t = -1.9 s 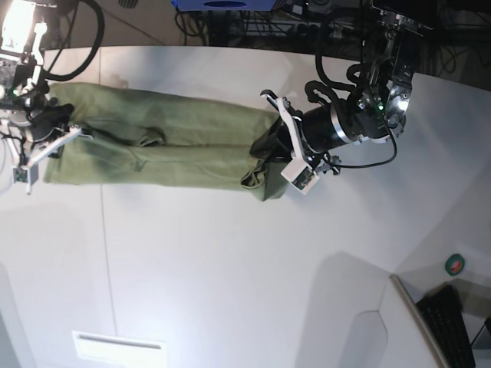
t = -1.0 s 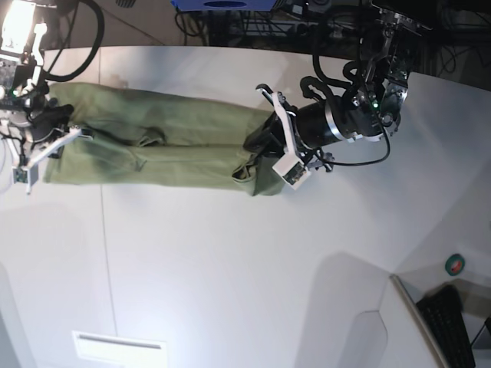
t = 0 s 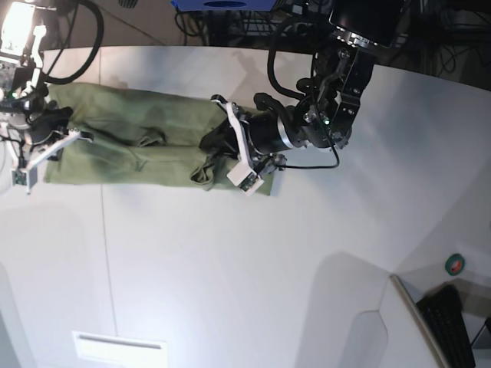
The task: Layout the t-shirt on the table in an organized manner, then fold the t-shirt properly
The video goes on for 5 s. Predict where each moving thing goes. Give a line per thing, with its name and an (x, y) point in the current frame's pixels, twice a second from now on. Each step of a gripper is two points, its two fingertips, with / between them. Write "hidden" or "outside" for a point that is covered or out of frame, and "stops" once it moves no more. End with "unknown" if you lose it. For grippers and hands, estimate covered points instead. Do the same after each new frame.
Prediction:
robot's left gripper: (208, 150)/(205, 147) (210, 151)/(207, 148) (205, 151)/(203, 149) (204, 152)/(202, 150) (204, 153)/(201, 151) (190, 146)/(187, 144) (191, 159)/(188, 157) (189, 158)/(187, 156) (189, 158)/(187, 156) (194, 163)/(179, 151) (185, 169)/(158, 146)

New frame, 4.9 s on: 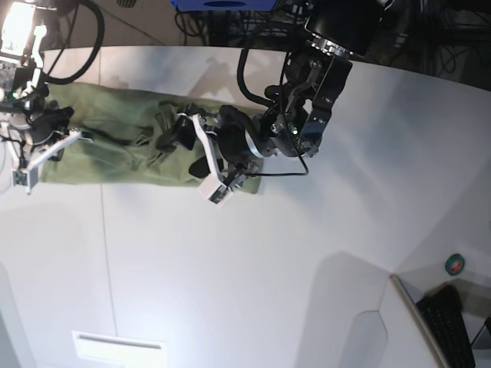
green t-shirt: (152, 140) (152, 140) (152, 140) (152, 140) (152, 140) (138, 134) stops
robot's left gripper: (190, 169)/(162, 147) (243, 186)/(240, 184) (389, 147)/(389, 147) (397, 136)/(397, 136) (399, 136)/(399, 136) (400, 138)/(400, 138) (394, 138)/(394, 138) (214, 167)/(214, 167) (222, 148)/(221, 148) (257, 181)/(256, 181) (191, 148)/(191, 148)
robot's right gripper: (56, 162)/(55, 162) (56, 162)/(55, 162) (126, 176)/(125, 176) (218, 156)/(217, 156) (192, 145)/(192, 145) (143, 148)/(143, 148) (144, 161)/(143, 161) (40, 171)/(40, 171) (16, 145)/(16, 145) (25, 145)/(24, 144) (10, 145)/(9, 145)

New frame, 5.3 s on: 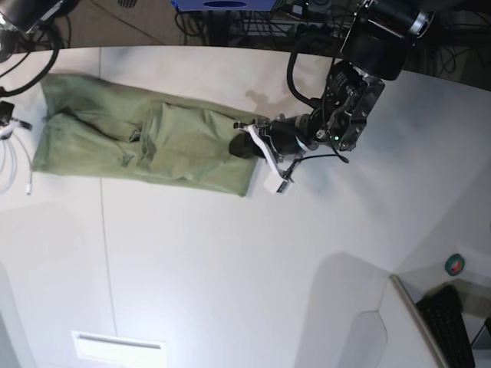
green t-shirt: (142, 137) (159, 139) (181, 143) (181, 143) (180, 143) (176, 143) (170, 143) (161, 149) (161, 156) (178, 159) (192, 161)
robot's left gripper: (234, 151)/(234, 151) (265, 148)/(264, 148) (274, 175)/(274, 175) (363, 174)/(363, 174) (316, 157)/(316, 157) (290, 154)/(290, 154) (291, 153)/(291, 153) (290, 153)/(290, 153) (266, 153)/(266, 153) (260, 152)/(260, 152) (260, 150)/(259, 150)
robot's right gripper: (6, 138)/(6, 138) (52, 145)/(31, 131) (75, 136)/(56, 122) (87, 144)/(72, 128) (114, 144)/(96, 132) (115, 140)/(97, 129) (106, 140)/(96, 134) (98, 141)/(97, 140) (94, 171)/(91, 171) (147, 176)/(144, 176) (188, 169)/(185, 169)

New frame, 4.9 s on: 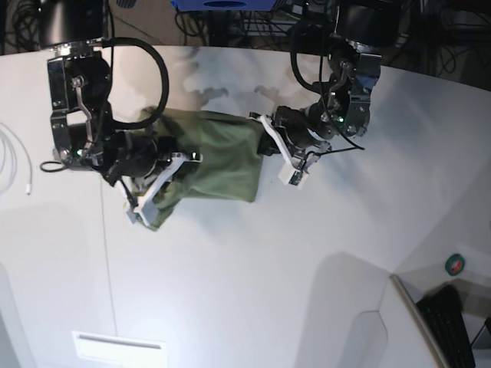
green t-shirt: (192, 161) (195, 162) (201, 163) (205, 161) (208, 155) (211, 152) (213, 152) (211, 152) (207, 154) (202, 155) (194, 153)
robot's left gripper: (260, 150)/(260, 150) (260, 150)/(259, 149) (260, 149)/(259, 149) (282, 156)/(282, 156) (396, 139)/(395, 139) (406, 125)/(406, 125) (420, 113)/(420, 113) (403, 110)/(403, 110) (403, 111)/(403, 111) (393, 112)/(393, 112) (296, 192)/(260, 168)
robot's right gripper: (185, 174)/(182, 174) (193, 168)/(190, 168) (219, 166)/(216, 165) (229, 165)/(211, 163) (244, 178)/(215, 176) (240, 209)/(229, 211) (236, 166)/(236, 166) (208, 201)/(208, 201) (156, 202)/(156, 202) (156, 194)/(156, 194) (89, 213)/(89, 213)

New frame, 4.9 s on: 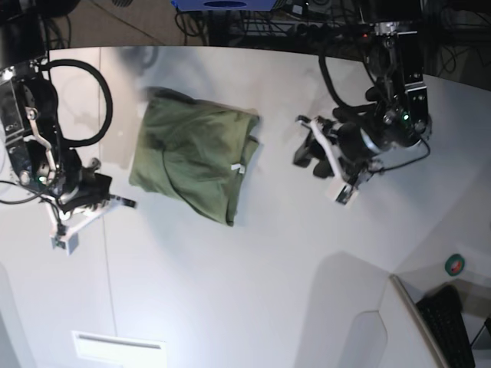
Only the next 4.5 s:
green t-shirt: (195, 153) (192, 153) (190, 149) (190, 141) (190, 137) stops
robot's left gripper: (315, 170)/(298, 160) (241, 187)/(205, 163) (222, 165)/(218, 162) (213, 171)/(213, 166) (184, 175)/(185, 171) (185, 173)/(186, 168) (185, 207)/(195, 166) (295, 187)/(295, 186) outside outside
robot's right gripper: (102, 211)/(102, 211) (82, 196)/(82, 196) (50, 197)/(49, 197) (29, 168)/(29, 168) (35, 137)/(35, 137) (35, 139)/(35, 139) (36, 135)/(36, 135) (52, 63)/(52, 63) outside outside

